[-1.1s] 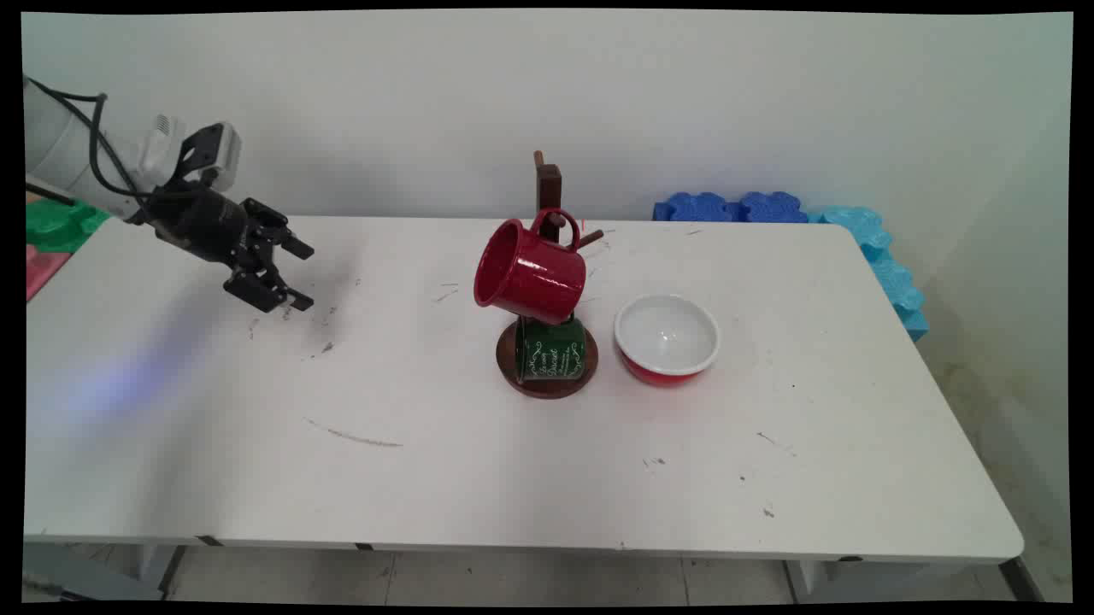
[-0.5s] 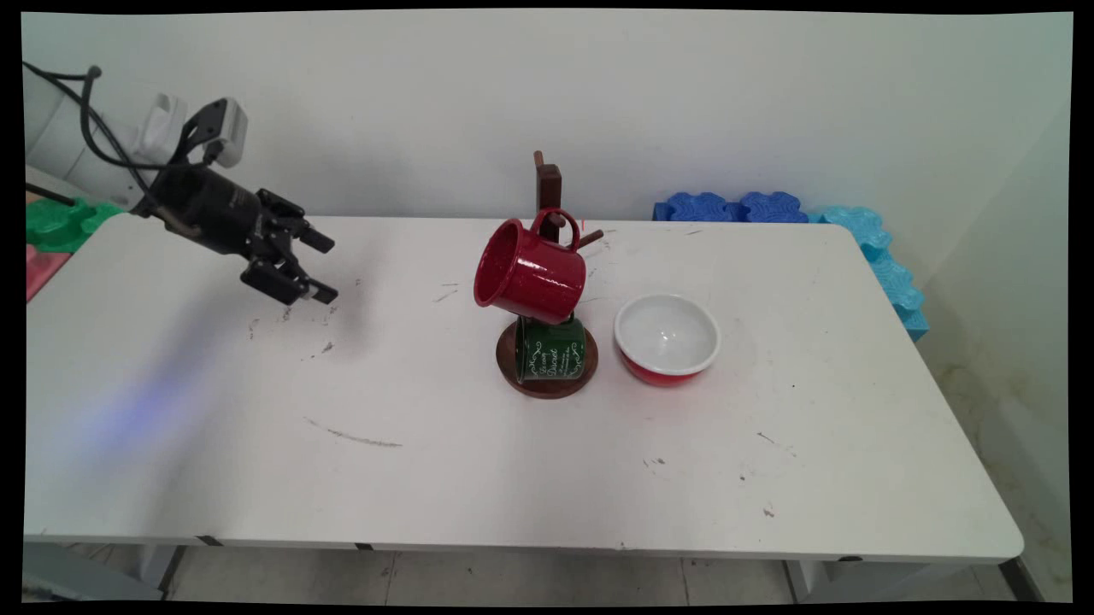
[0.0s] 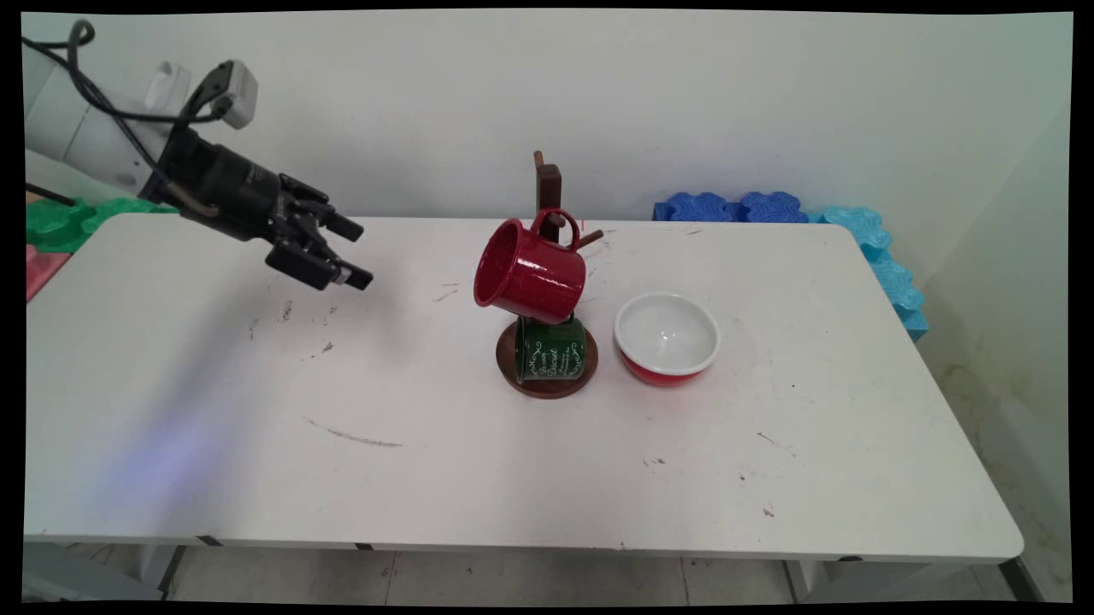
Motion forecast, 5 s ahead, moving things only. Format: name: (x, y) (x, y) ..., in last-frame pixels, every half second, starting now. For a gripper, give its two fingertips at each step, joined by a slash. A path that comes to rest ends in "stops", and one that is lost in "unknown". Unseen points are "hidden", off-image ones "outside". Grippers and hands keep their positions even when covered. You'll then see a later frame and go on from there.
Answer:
black robot gripper: (367, 282)/(361, 234) (408, 269)/(393, 226) (446, 269)/(425, 233) (485, 270)/(457, 240) (523, 272)/(489, 248) (538, 280)/(504, 255) (551, 287)/(518, 262) (552, 284)/(528, 267) (553, 282)/(538, 272) (555, 279)/(545, 274) (559, 278)/(549, 273)

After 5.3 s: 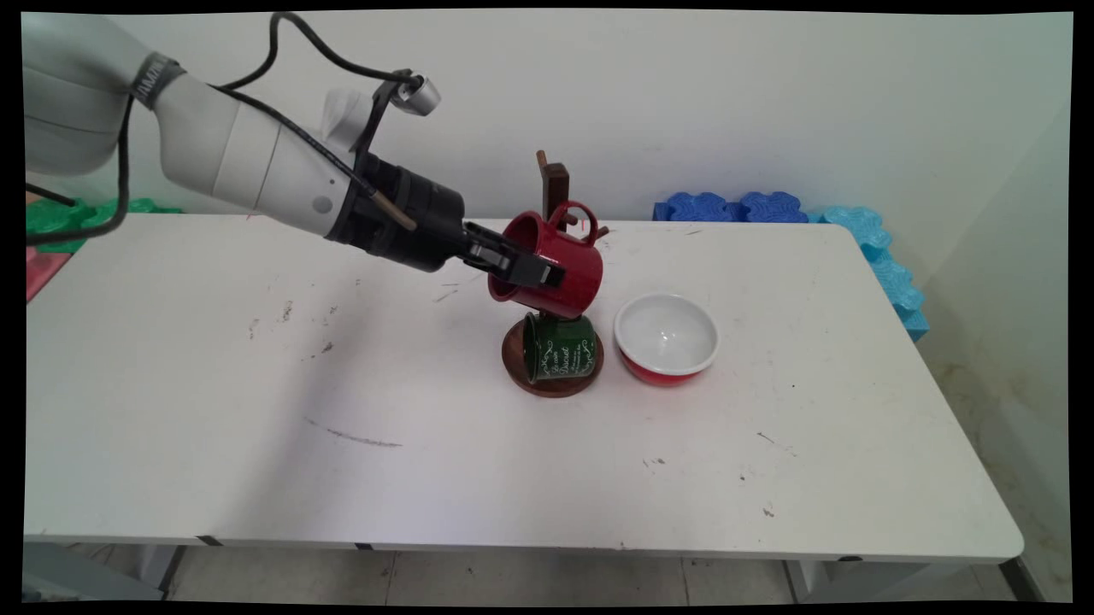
red mug: (547, 263) (552, 264) (557, 273) (555, 287) (521, 309) (472, 307) (422, 304) (385, 300) (394, 288) (405, 281) (418, 283)
black robot gripper: (561, 277)/(550, 272) (566, 281)/(556, 274) (571, 292)/(561, 285) (568, 309)/(558, 300) (527, 333)/(520, 323) (473, 333)/(470, 323) (420, 333)/(420, 324) (379, 330)/(381, 322) (388, 317)/(389, 309) (397, 308)/(399, 301) (410, 310)/(411, 303)

